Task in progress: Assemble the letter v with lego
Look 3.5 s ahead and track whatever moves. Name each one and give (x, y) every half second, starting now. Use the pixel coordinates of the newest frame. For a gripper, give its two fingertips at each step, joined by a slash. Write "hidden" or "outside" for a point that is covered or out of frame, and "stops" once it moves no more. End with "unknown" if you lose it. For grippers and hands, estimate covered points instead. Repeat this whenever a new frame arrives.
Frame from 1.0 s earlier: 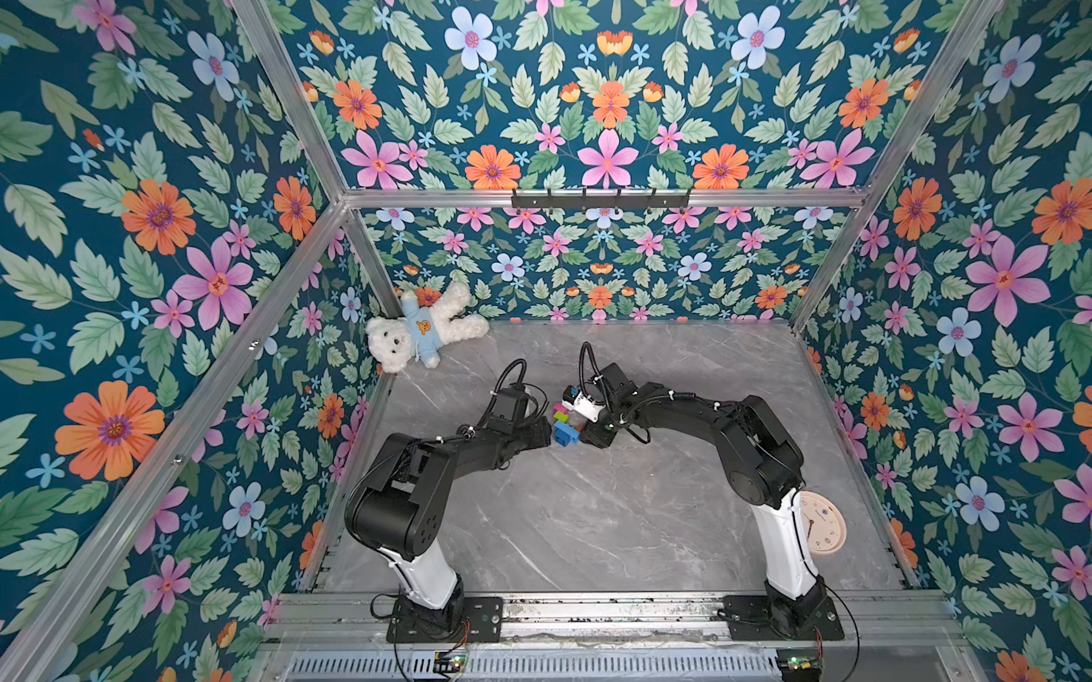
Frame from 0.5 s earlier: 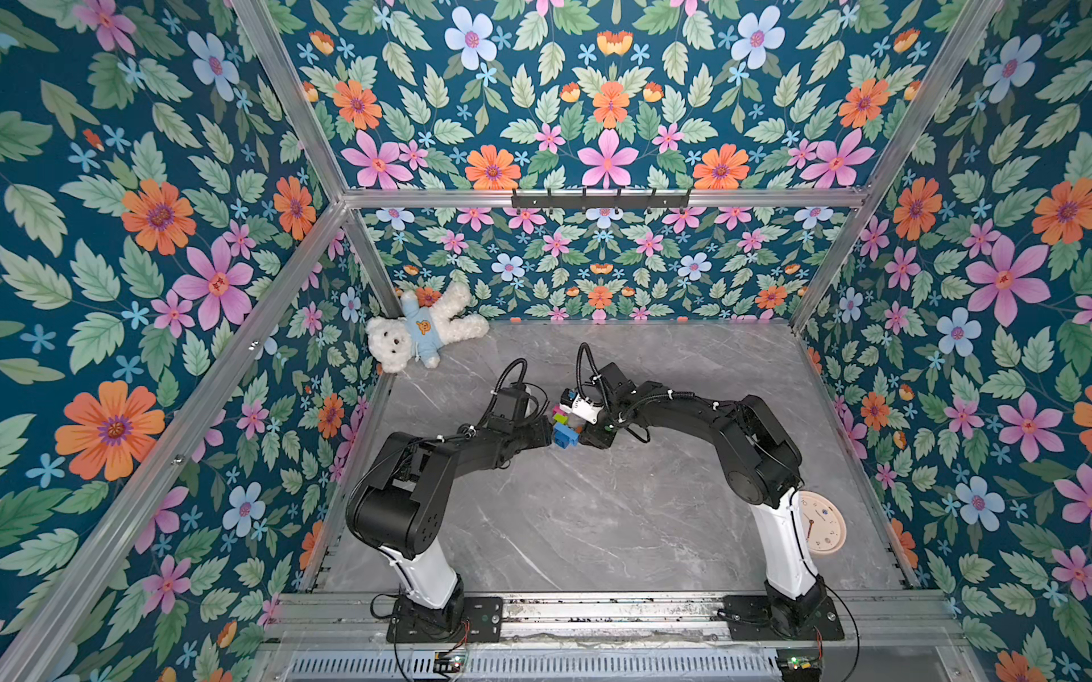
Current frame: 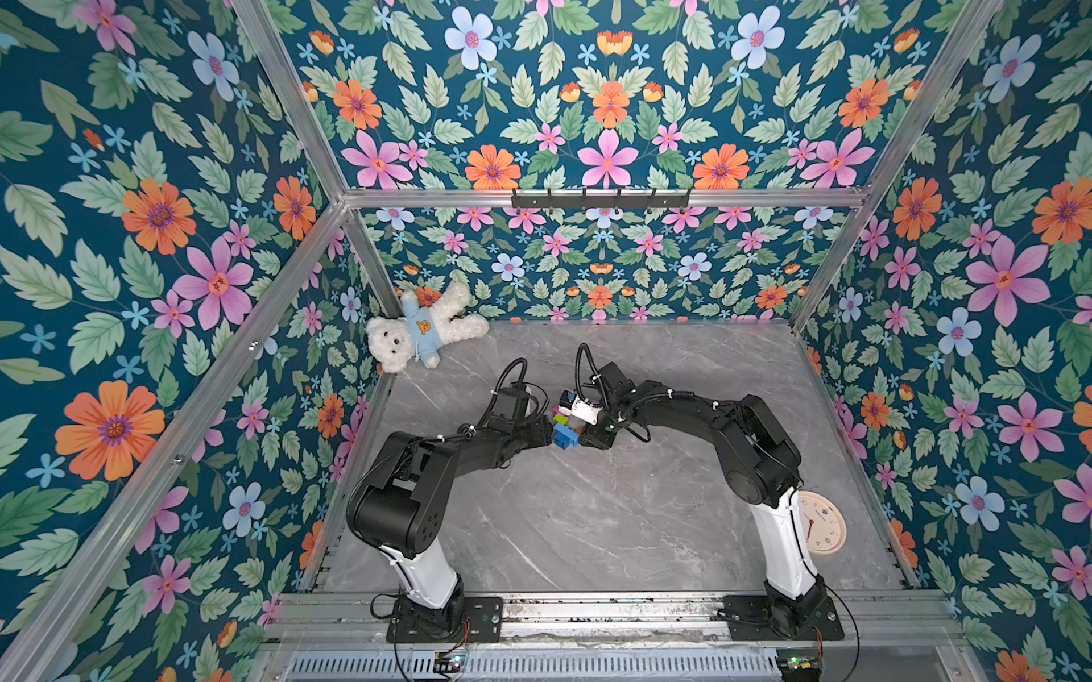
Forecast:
robot's left gripper: (532, 433)/(553, 430) (532, 433)/(552, 430) (532, 434)/(554, 430) (527, 444)/(552, 440) (515, 436)/(551, 429) (484, 413)/(523, 403) (432, 423)/(474, 416) (427, 417)/(468, 410)
robot's right gripper: (582, 444)/(588, 430) (583, 444)/(588, 431) (580, 451)/(589, 428) (592, 449)/(604, 425) (601, 432)/(617, 410) (644, 419)/(678, 399) (715, 401)/(756, 402) (727, 409)/(769, 409)

